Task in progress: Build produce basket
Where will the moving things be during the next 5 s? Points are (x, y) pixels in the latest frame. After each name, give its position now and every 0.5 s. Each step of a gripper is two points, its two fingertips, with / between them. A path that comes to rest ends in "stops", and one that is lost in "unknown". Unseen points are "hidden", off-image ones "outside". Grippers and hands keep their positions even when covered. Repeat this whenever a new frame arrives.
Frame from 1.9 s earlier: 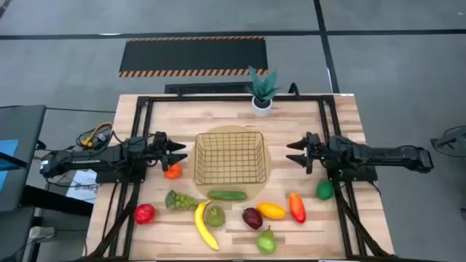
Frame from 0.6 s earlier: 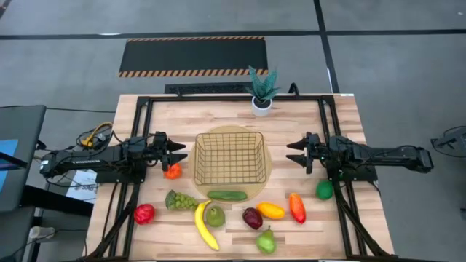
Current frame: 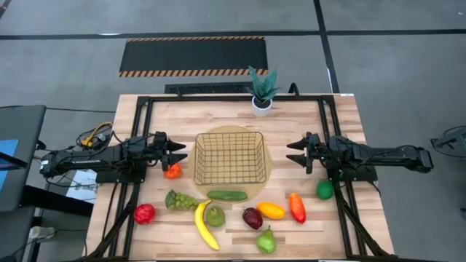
robot's left gripper: (186, 147)/(188, 155) (185, 145)/(188, 152) (184, 137)/(179, 140) (175, 132)/(179, 139) (167, 157)/(173, 168) (165, 159)/(171, 174) (166, 157)/(172, 173) (169, 158)/(175, 174) (170, 159)/(175, 176) (169, 162)/(174, 178) (172, 166)/(177, 178)

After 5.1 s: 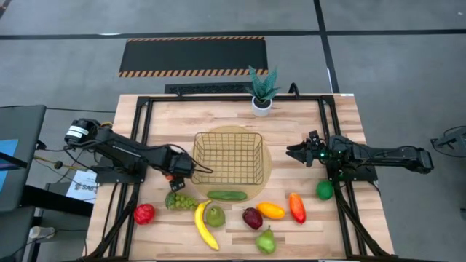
small orange pumpkin: (173, 172) (170, 167) (210, 147) (239, 154) (243, 158) (244, 160) (239, 160) stops
robot's left gripper: (173, 165)/(178, 178) (171, 158)/(176, 173) (211, 137)/(217, 153) (240, 146)/(243, 161) (246, 155)/(248, 170) (248, 153)/(249, 170) (247, 150)/(248, 167) (203, 155)/(205, 177) (158, 196)/(164, 217) (142, 208)/(148, 227) (143, 205)/(149, 223)

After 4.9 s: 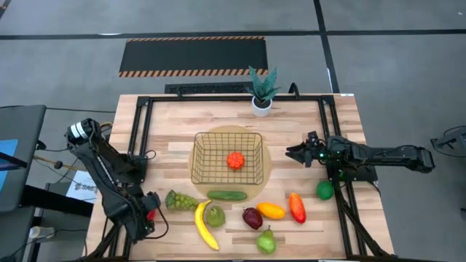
red pomegranate: (144, 214) (144, 214) (151, 216) (193, 172) (225, 158) (245, 165) (248, 169) (237, 171) (232, 172) stops
robot's left gripper: (143, 203)/(149, 221) (142, 210)/(146, 226) (152, 213)/(159, 227) (194, 163)/(203, 174) (224, 154)/(231, 167) (248, 158)/(251, 173) (250, 162)/(251, 178) (250, 160)/(251, 179) (231, 168)/(227, 188) (221, 194)/(218, 217) (223, 208)/(220, 231)

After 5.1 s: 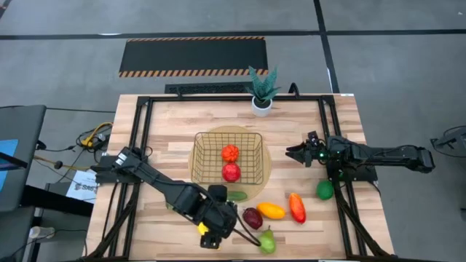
round green pear: hidden (215, 216) (215, 216) (215, 217) (217, 219) (224, 212) (235, 181) (247, 151) (247, 154) (248, 154) hidden
robot's left gripper: (225, 209)/(222, 233) (215, 203)/(215, 225) (218, 206)/(217, 227) (219, 211)/(218, 226) (222, 216)/(222, 224) (231, 208)/(229, 217) (245, 151)/(247, 160) (249, 144)/(251, 151) (249, 145)/(252, 154) (251, 145)/(255, 158) (261, 173)/(256, 192)

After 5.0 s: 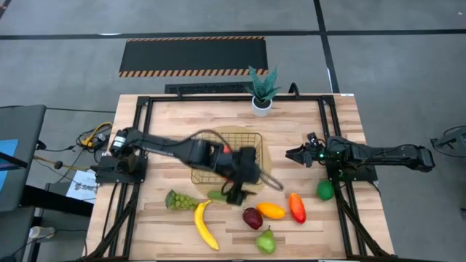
red pomegranate: (231, 172) (231, 172) (231, 172) (231, 172) (231, 172) (231, 172) hidden hidden hidden (221, 172) (217, 172)
dark red apple: (253, 218) (253, 218) (253, 218) (253, 217) (255, 217) (262, 198) hidden hidden hidden (239, 172) (237, 172)
robot's left gripper: (261, 173)/(256, 192) (269, 207)/(259, 229) (260, 211)/(250, 229) (256, 208)/(250, 224) (258, 210)/(254, 223) (268, 194)/(264, 208) (240, 153)/(242, 166) (243, 164)/(243, 176) (247, 164)/(247, 180) (251, 154)/(251, 175) (242, 148)/(245, 170)
robot's right gripper: (285, 155)/(286, 152) (285, 158)/(286, 155) (285, 165)/(286, 161) (286, 166)/(286, 162) (286, 166)/(286, 162) (286, 166)/(286, 162) (285, 165)/(286, 161) (285, 165)/(286, 161) (286, 166)/(286, 163) (304, 164)/(309, 157) (317, 183)/(329, 177)

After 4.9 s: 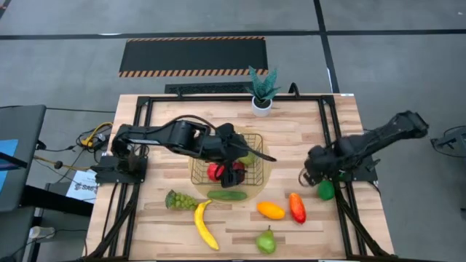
green avocado: (325, 190) hidden hidden (320, 185) (288, 162) (266, 142) (254, 142) (246, 144) (242, 144) (239, 143) (219, 146)
robot's left gripper: (243, 149)/(245, 171) (242, 143)/(245, 165) (242, 134)/(244, 155) (226, 116)/(228, 138) (220, 111)/(219, 132) (235, 127)/(228, 138) (246, 130)/(239, 138) (248, 138)/(240, 148) (248, 141)/(241, 151) (245, 140)/(239, 147) (211, 138)/(216, 148)
robot's right gripper: (314, 179)/(325, 172) (323, 190)/(336, 187) (319, 193)/(332, 190) (317, 192)/(323, 191) (287, 168)/(291, 167) (267, 151)/(270, 146) (256, 153)/(259, 147) (248, 153)/(250, 147) (245, 152)/(248, 145) (250, 155)/(253, 145) (264, 169)/(265, 158)

